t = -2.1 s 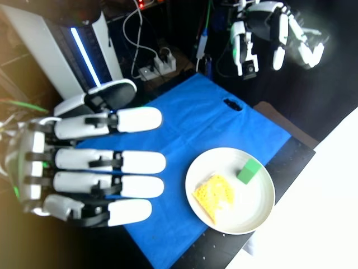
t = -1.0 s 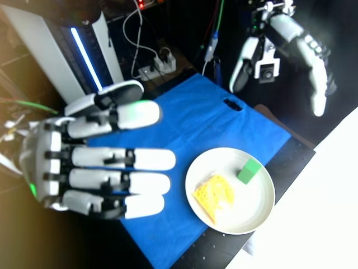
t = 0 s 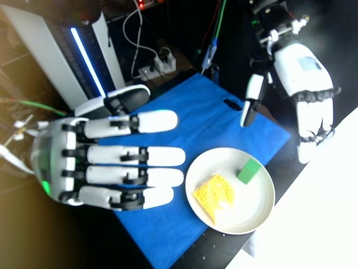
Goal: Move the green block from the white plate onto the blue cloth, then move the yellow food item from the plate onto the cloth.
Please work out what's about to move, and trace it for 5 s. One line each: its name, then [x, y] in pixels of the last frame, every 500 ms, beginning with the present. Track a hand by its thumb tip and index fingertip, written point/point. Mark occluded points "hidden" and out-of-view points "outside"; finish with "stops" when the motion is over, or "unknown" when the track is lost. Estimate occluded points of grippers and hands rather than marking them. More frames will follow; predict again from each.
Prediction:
green block: [249, 171] [249, 171] [249, 171] [249, 171] [248, 169] [245, 166] [244, 160] [240, 141] [233, 121] [213, 119] [191, 128]
left robot hand: [148, 92]/[177, 119] [152, 92]/[183, 110] [152, 92]/[183, 111] [152, 91]/[186, 110] [153, 90]/[187, 107] [152, 88]/[187, 104] [152, 88]/[187, 101] [154, 89]/[189, 113] [155, 93]/[191, 118] [155, 96]/[191, 121] [156, 96]/[192, 119]
right robot hand: [243, 125]/[304, 162] [234, 136]/[298, 180] [228, 146]/[280, 191] [224, 152]/[270, 194] [228, 156]/[260, 186] [234, 160]/[250, 173] [233, 156]/[246, 165] [228, 132]/[235, 142] [219, 114]/[221, 125] [199, 112]/[198, 123] [183, 119]/[182, 132]

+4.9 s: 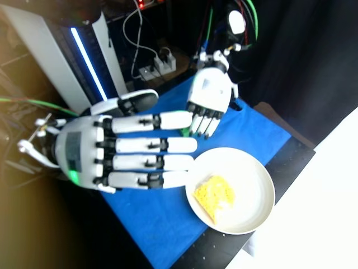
yellow food piece: [214, 197] [214, 197] [214, 197] [214, 197] [214, 197] [214, 197] [215, 198] [216, 199] [215, 199] [213, 193] [205, 173]
left robot hand: [156, 96]/[192, 119] [156, 97]/[192, 119] [158, 98]/[194, 118] [177, 99]/[239, 116] [196, 146]/[245, 175] [201, 160]/[250, 192] [203, 163]/[253, 190] [206, 171]/[243, 194] [208, 177]/[231, 194] [208, 173]/[227, 187] [205, 154]/[226, 164]
right robot hand: [185, 119]/[182, 132] [176, 118]/[178, 135] [171, 94]/[180, 127] [178, 86]/[198, 112] [191, 92]/[218, 119] [203, 93]/[236, 115] [203, 92]/[240, 111] [201, 89]/[240, 108] [199, 88]/[239, 107] [201, 88]/[245, 108] [211, 93]/[262, 112]

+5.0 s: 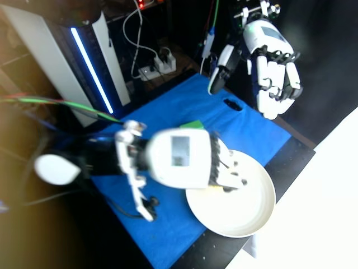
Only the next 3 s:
yellow food piece: [205, 173] [184, 161] stops
left robot hand: [205, 154]/[226, 164] [187, 137]/[199, 140] [177, 143]/[187, 142] [178, 149]/[190, 145] [185, 153]/[197, 155] [183, 151]/[195, 156] [176, 147]/[191, 147]

